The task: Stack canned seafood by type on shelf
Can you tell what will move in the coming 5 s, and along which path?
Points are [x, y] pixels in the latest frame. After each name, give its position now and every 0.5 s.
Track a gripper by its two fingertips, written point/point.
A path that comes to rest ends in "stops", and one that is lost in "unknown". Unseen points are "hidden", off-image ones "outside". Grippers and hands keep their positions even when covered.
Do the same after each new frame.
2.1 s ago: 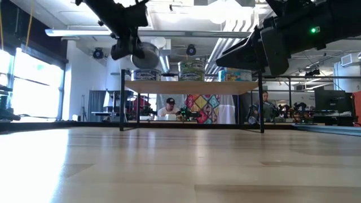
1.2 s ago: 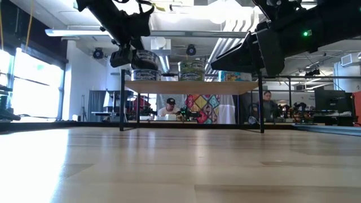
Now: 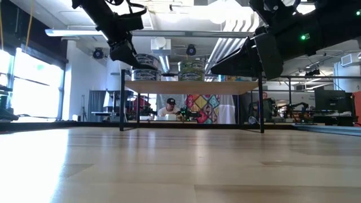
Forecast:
robot's left gripper: [137, 58]/[138, 67] [132, 57]/[134, 64] [134, 47]/[138, 52] [139, 40]/[143, 36] [148, 32]/[150, 25] [136, 40]/[137, 33] [135, 41]/[137, 32] [135, 41]/[138, 33] [111, 52]/[113, 44] [96, 44]/[94, 40] [90, 49]/[90, 49]
robot's right gripper: [212, 71]/[218, 65] [209, 72]/[214, 67] [209, 72]/[214, 67] [237, 14]/[239, 18] [292, 20]/[275, 33] [299, 19]/[296, 22] [292, 29]/[292, 29] [287, 46]/[287, 46] [282, 55]/[282, 55] stops

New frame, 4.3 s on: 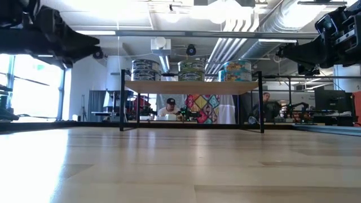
robot's left gripper: [101, 49]/[100, 43] [85, 43]/[85, 42] [91, 50]/[90, 49] [84, 39]/[84, 38] [82, 37]/[81, 37] stops
robot's right gripper: [282, 55]/[282, 55] [282, 55]/[282, 55] [284, 52]/[284, 52] [289, 48]/[289, 48] stops

